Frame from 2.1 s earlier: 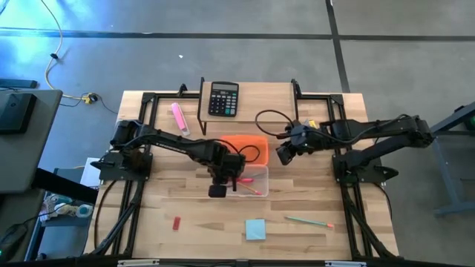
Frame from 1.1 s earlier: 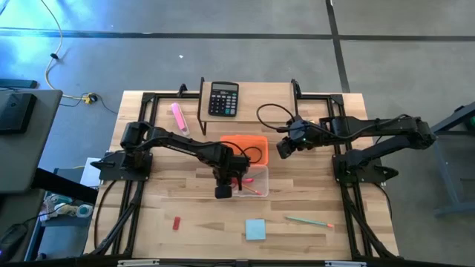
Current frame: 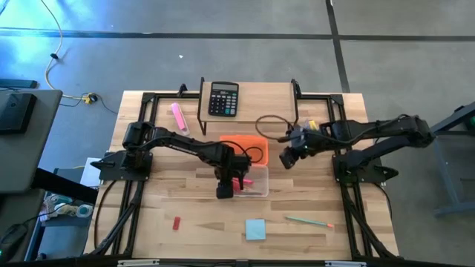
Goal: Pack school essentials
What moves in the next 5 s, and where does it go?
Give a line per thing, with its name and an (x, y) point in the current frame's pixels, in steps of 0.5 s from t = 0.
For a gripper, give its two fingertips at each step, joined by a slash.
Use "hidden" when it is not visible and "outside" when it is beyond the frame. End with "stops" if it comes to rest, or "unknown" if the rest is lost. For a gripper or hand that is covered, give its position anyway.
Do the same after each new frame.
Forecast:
robot's left gripper: (227, 181)/(228, 188) (231, 178)/(231, 184) (230, 176)/(230, 182) (227, 188)/(227, 194) (225, 192)/(225, 199) (221, 200)/(222, 207) (220, 203)/(221, 210) (220, 203)/(221, 210) (220, 202)/(221, 209) stops
robot's right gripper: (280, 156)/(284, 153) (293, 178)/(297, 174) (309, 201)/(312, 196) (321, 217)/(324, 210) (330, 228)/(333, 219) (330, 230)/(333, 221) (327, 229)/(329, 219) (339, 227)/(338, 217) (346, 220)/(346, 211) (333, 232)/(332, 223) (329, 230)/(329, 220)

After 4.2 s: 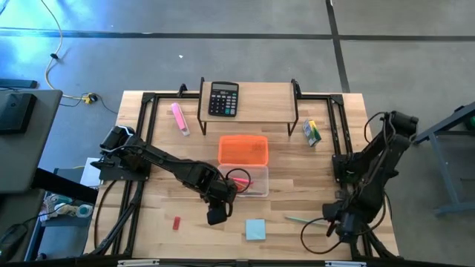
teal pencil with orange cap: (310, 222) (310, 222) (310, 223) (310, 223) (308, 225) (296, 226) (271, 210) (257, 183) (249, 171) (246, 177) (245, 181)
robot's left gripper: (220, 202)/(221, 208) (221, 200)/(222, 207) (221, 200)/(222, 207) (219, 200)/(219, 207) (207, 201)/(207, 208) (200, 194)/(200, 201) (190, 192)/(191, 197) (189, 184)/(190, 189) (199, 172)/(200, 177) stops
robot's right gripper: (339, 227)/(338, 218) (330, 231)/(330, 221) (330, 230)/(330, 221) (330, 228)/(330, 226) (328, 230)/(328, 230) (316, 237)/(316, 237) (289, 221)/(289, 221) (269, 196)/(269, 195) (258, 177)/(258, 177) (262, 191)/(262, 191) (261, 193)/(262, 193)

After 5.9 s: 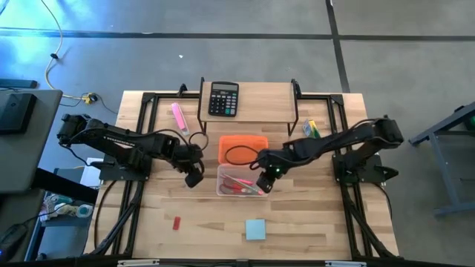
robot's left gripper: (195, 170)/(200, 177) (187, 180)/(196, 185) (174, 202)/(183, 205) (170, 215)/(181, 217) (171, 216)/(182, 219) (171, 219)/(182, 221) (170, 221)/(180, 223) (172, 222)/(179, 224) (174, 224)/(178, 225) (179, 222)/(183, 223) (197, 210)/(200, 212)
robot's right gripper: (259, 183)/(262, 179) (268, 173)/(271, 169) (274, 174)/(277, 169) stops

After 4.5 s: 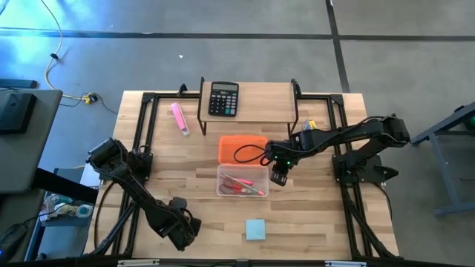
robot's left gripper: (179, 222)/(183, 223) (197, 210)/(200, 212) (218, 185)/(221, 188) (230, 168)/(232, 172) (234, 170)/(234, 173) (232, 171)/(232, 175) (232, 170)/(232, 176) (229, 166)/(229, 175) (216, 171)/(216, 181) (201, 182)/(203, 192) (197, 191)/(199, 200)
robot's right gripper: (274, 172)/(275, 168) (273, 172)/(275, 168) (272, 164)/(274, 160) (266, 143)/(269, 139) (268, 133)/(273, 130) (271, 130)/(275, 127) (270, 135)/(275, 133) (273, 151)/(278, 148) (276, 174)/(280, 170) (259, 199)/(264, 187) (252, 230)/(252, 215)

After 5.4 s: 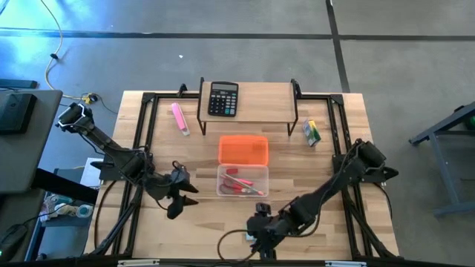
robot's left gripper: (199, 193)/(199, 203) (203, 186)/(203, 197) stops
robot's right gripper: (251, 246)/(250, 230) (252, 239)/(252, 224) (254, 237)/(254, 222) (255, 239)/(256, 225) (255, 241)/(255, 226) (256, 244)/(255, 222) (256, 242)/(256, 220) (255, 240)/(255, 218) (256, 240)/(256, 219) (255, 237)/(257, 219) (255, 234)/(257, 216)

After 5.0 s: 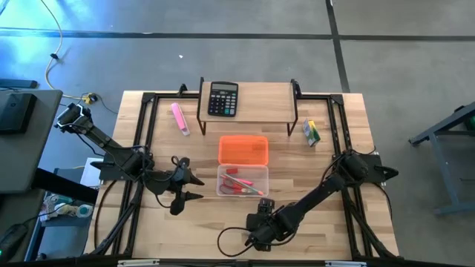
robot's left gripper: (204, 185)/(203, 197) (204, 185)/(203, 197) (204, 185)/(203, 197) (204, 185)/(203, 197) (204, 185)/(203, 197) (204, 185)/(203, 197) (204, 185)/(203, 197) (204, 185)/(203, 197) (205, 180)/(206, 190) (209, 166)/(212, 175) (211, 159)/(215, 167)
robot's right gripper: (255, 234)/(257, 216) (255, 211)/(259, 193) (255, 191)/(257, 174) (257, 188)/(258, 171) (253, 190)/(254, 171) (252, 174)/(257, 156) (261, 143)/(273, 128) (283, 113)/(300, 102) (308, 97)/(327, 89) (314, 108)/(331, 103) (311, 127)/(327, 123)

